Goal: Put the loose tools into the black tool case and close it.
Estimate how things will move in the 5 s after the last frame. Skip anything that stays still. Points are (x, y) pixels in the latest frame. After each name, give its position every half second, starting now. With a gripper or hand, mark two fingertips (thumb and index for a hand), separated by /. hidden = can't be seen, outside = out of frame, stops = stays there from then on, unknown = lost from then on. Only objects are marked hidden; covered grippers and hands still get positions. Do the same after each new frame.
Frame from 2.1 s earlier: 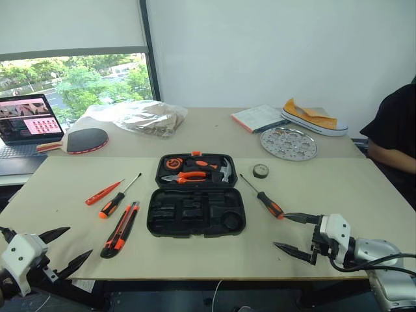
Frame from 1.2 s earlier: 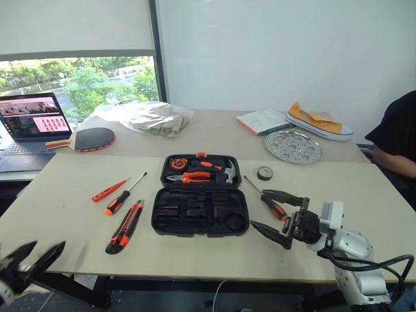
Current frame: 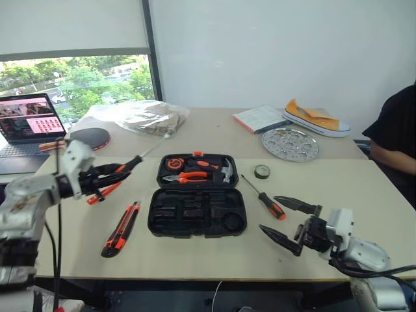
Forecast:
black and orange screwdriver: (133, 162) (180, 194) (181, 194) (182, 196) (183, 196) (181, 197) (179, 198) (180, 198) (181, 198) (180, 198) (176, 198)
black and orange screwdriver: (268, 201) (263, 200) (267, 201) (269, 201) (270, 201) (267, 201) (265, 200) (270, 200) (277, 199) (263, 196) (211, 198)
orange voltage tester pen: (104, 193) (99, 195) hidden hidden hidden hidden (100, 196) (101, 195) (100, 195) (99, 195) (96, 196)
left gripper: (125, 165)/(131, 172) (173, 191)/(174, 196) (175, 191)/(177, 197) (179, 191)/(180, 197) (181, 192)/(182, 198) (156, 197)/(160, 211) (131, 202)/(139, 225) (116, 210)/(125, 234) (120, 208)/(131, 233) (124, 208)/(134, 234) (128, 211)/(138, 239)
right gripper: (273, 197)/(259, 225) (281, 197)/(265, 225) (279, 196)/(264, 224) (278, 195)/(262, 222) (278, 196)/(261, 222) (298, 210)/(279, 234) (319, 225)/(297, 245) (312, 220)/(295, 234) (287, 204)/(280, 212) (262, 193)/(261, 200) (213, 193)/(216, 203)

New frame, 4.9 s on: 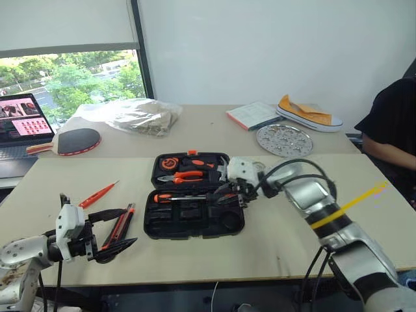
black and orange screwdriver: (177, 198) (172, 199) (168, 200) (170, 200) (168, 199) (170, 199) (169, 200) (167, 200) (171, 199) (177, 197) (170, 199)
black and orange screwdriver: (211, 197) (211, 200) (205, 200) (209, 200) (208, 200) (206, 203) (204, 204) (202, 204) (206, 203) (211, 202) (205, 203)
orange voltage tester pen: (97, 196) (92, 198) (88, 200) (89, 199) (88, 200) (90, 198) (88, 200) (86, 201) (90, 200) (98, 196) (89, 199)
orange and black utility knife: (116, 234) (111, 237) (107, 239) (109, 238) (107, 239) (109, 239) (107, 239) (106, 240) (110, 239) (116, 233) (109, 238)
roll of black tape: (257, 168) (252, 168) (247, 167) (250, 167) (249, 167) (251, 167) (249, 167) (247, 167) (252, 168) (256, 169) (251, 168)
black tool case: (194, 197) (189, 198) (185, 198) (187, 198) (185, 199) (187, 198) (185, 199) (183, 199) (188, 199) (192, 197) (187, 198)
left gripper: (127, 211)/(138, 238) (131, 212)/(140, 242) (133, 214)/(141, 244) (130, 216)/(139, 245) (129, 214)/(138, 243) (134, 210)/(144, 238) (129, 215)/(140, 243) (124, 220)/(135, 248) (60, 232)/(83, 249) (27, 231)/(55, 236) (77, 192)/(98, 198)
right gripper: (214, 192)/(216, 202) (211, 194)/(213, 205) (208, 192)/(207, 204) (213, 188)/(216, 206) (238, 194)/(237, 198) (223, 198)/(223, 201) (209, 198)/(207, 202) (194, 198)/(192, 202) (207, 188)/(206, 201) (245, 186)/(236, 212) (241, 178)/(233, 206)
human hand: outside (407, 183)/(415, 190) (400, 180)/(412, 189) (405, 181)/(414, 188) (403, 180)/(414, 187) (407, 185)/(415, 191) (408, 188)/(415, 192) (410, 191)/(415, 193) (404, 189)/(415, 192) (410, 194)/(415, 197) (401, 187)/(413, 191)

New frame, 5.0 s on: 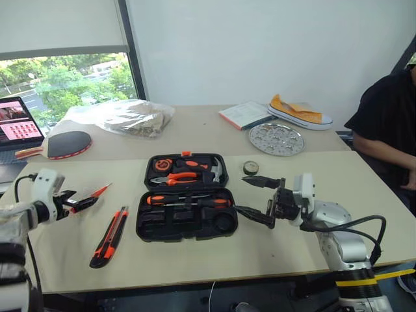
orange voltage tester pen: (89, 199) (112, 189) (136, 179) (166, 197) (174, 209) (170, 209) (171, 211) stops
left gripper: (77, 192)/(98, 198) (107, 183)/(119, 189) (137, 174)/(140, 181) (164, 193)/(166, 201) (174, 206)/(177, 213) (169, 206)/(172, 213) (176, 198)/(177, 210) (170, 205)/(172, 211) (172, 205)/(173, 210) (174, 203)/(175, 208) (147, 207)/(152, 214)
right gripper: (241, 178)/(233, 206) (247, 180)/(238, 207) (253, 181)/(242, 208) (255, 187)/(244, 214) (256, 192)/(244, 219) (255, 190)/(242, 218) (255, 189)/(242, 216) (250, 190)/(239, 216) stops
human hand: (401, 187)/(413, 191) (404, 188)/(414, 192) (407, 190)/(415, 193) (405, 190)/(414, 193) (403, 190)/(413, 194) (400, 188)/(411, 192) (402, 189)/(413, 193) (401, 189)/(413, 193) (402, 191)/(412, 197) (402, 195)/(411, 202) (405, 193)/(412, 199)

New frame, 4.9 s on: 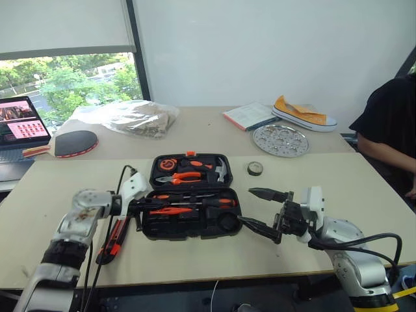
orange and black utility knife: (115, 235) (115, 236) (114, 238) (113, 234) (164, 220) (179, 222) (183, 226) (183, 227) (183, 228) stops
left gripper: (168, 201)/(168, 206) (60, 230)/(85, 247) (89, 227)/(114, 237) (104, 231)/(120, 236) (160, 221)/(165, 229) (172, 221)/(174, 231) (176, 229)/(183, 236) (181, 219)/(184, 224) (182, 220)/(184, 225) (182, 222)/(179, 228) (144, 209)/(150, 231)
right gripper: (248, 190)/(237, 216) (250, 195)/(242, 226) (242, 198)/(238, 233) (242, 201)/(238, 236) (252, 202)/(247, 236) (256, 202)/(248, 236) (256, 202)/(248, 235) (255, 202)/(247, 234) (254, 202)/(246, 234) (273, 201)/(261, 229) (313, 207)/(292, 227)
human hand: (406, 196)/(413, 199) (400, 185)/(411, 200) (397, 188)/(405, 195) (398, 184)/(406, 191) (401, 184)/(409, 191) (405, 189)/(410, 197) outside outside outside outside outside

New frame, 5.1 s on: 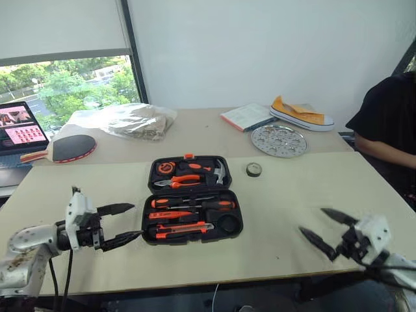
black and orange screwdriver: (175, 201) (174, 201) (168, 202) (166, 202) (170, 201) (173, 200) (176, 200) (174, 200) (174, 201) (172, 202) (175, 209)
orange voltage tester pen: (172, 214) (171, 214) (166, 216) (164, 215) (167, 214) (170, 213) (173, 213) (172, 213) (171, 214) (169, 215) (174, 223)
orange and black utility knife: (180, 230) (179, 229) (175, 232) (173, 231) (176, 229) (179, 229) (181, 228) (180, 229) (180, 230) (178, 231) (186, 239)
roll of black tape: (254, 170) (254, 168) (250, 165) (239, 177) (228, 200) (230, 208) (232, 215) (229, 222) (228, 223) (227, 223) (235, 227)
left gripper: (135, 205)/(143, 232) (140, 195)/(148, 219) (145, 192)/(155, 216) (149, 200)/(157, 227) (151, 211)/(157, 241) (154, 214)/(160, 243) (156, 216)/(162, 244) (155, 213)/(163, 241) (149, 204)/(154, 222) (145, 196)/(147, 201) (146, 207)/(148, 212)
right gripper: (321, 209)/(299, 227) (258, 164)/(244, 181) (248, 164)/(242, 176) (239, 175)/(235, 184) (229, 201)/(230, 210) (228, 205)/(232, 218) (228, 209)/(233, 227) (228, 207)/(234, 235) (222, 195)/(226, 213) (219, 184)/(218, 190) (219, 194)/(217, 198)

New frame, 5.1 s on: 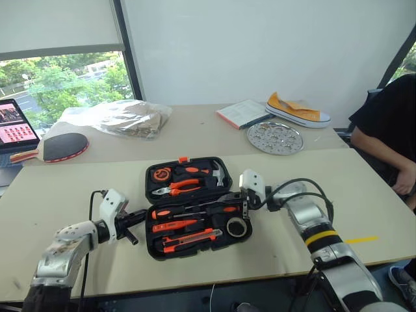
black and orange screwdriver: (176, 211) (178, 209) (174, 211) (175, 214) (176, 217) (177, 219) (177, 220) (176, 219) (177, 212) (178, 213) hidden
black and orange screwdriver: (214, 211) (216, 210) (213, 210) (213, 216) (214, 223) (215, 227) (215, 226) (214, 223) (214, 216) (214, 216) hidden
orange voltage tester pen: (176, 225) (178, 224) (175, 226) (173, 229) (173, 233) (173, 235) (174, 236) (174, 234) (174, 226) (175, 227) hidden
orange and black utility knife: (188, 240) (190, 239) (187, 240) (185, 246) (183, 251) (182, 254) (184, 255) (185, 253) (184, 243) (185, 244) hidden
roll of black tape: (237, 228) (239, 226) (235, 227) (235, 236) (235, 245) (235, 250) (236, 248) (237, 244) (235, 236) (235, 236) hidden
black tool case: (194, 209) (197, 207) (193, 209) (193, 213) (195, 218) (196, 220) (196, 221) (195, 217) (195, 209) (197, 222) (200, 236)
left gripper: (147, 210)/(148, 215) (147, 214)/(149, 217) (150, 205)/(151, 209) (142, 202)/(148, 207) (132, 197)/(144, 203) (133, 196)/(148, 201) (145, 198)/(153, 202) (153, 196)/(154, 201) (145, 192)/(147, 196) (141, 210)/(145, 220) (139, 227)/(144, 248)
right gripper: (219, 198)/(218, 201) (237, 187)/(230, 192) (231, 190)/(229, 194) (239, 192)/(236, 198) (251, 192)/(244, 201) (249, 192)/(244, 198) (240, 190)/(236, 194) (233, 185)/(231, 189) (239, 183)/(237, 187) (247, 197)/(246, 209) (251, 209)/(252, 232)
human hand: (393, 189)/(399, 194) (398, 194)/(404, 201) (400, 200)/(407, 206) (404, 202)/(410, 208) (405, 202)/(412, 208) outside outside (407, 199)/(413, 200) (404, 196)/(410, 198) (398, 196)/(405, 199) (399, 198)/(406, 202)

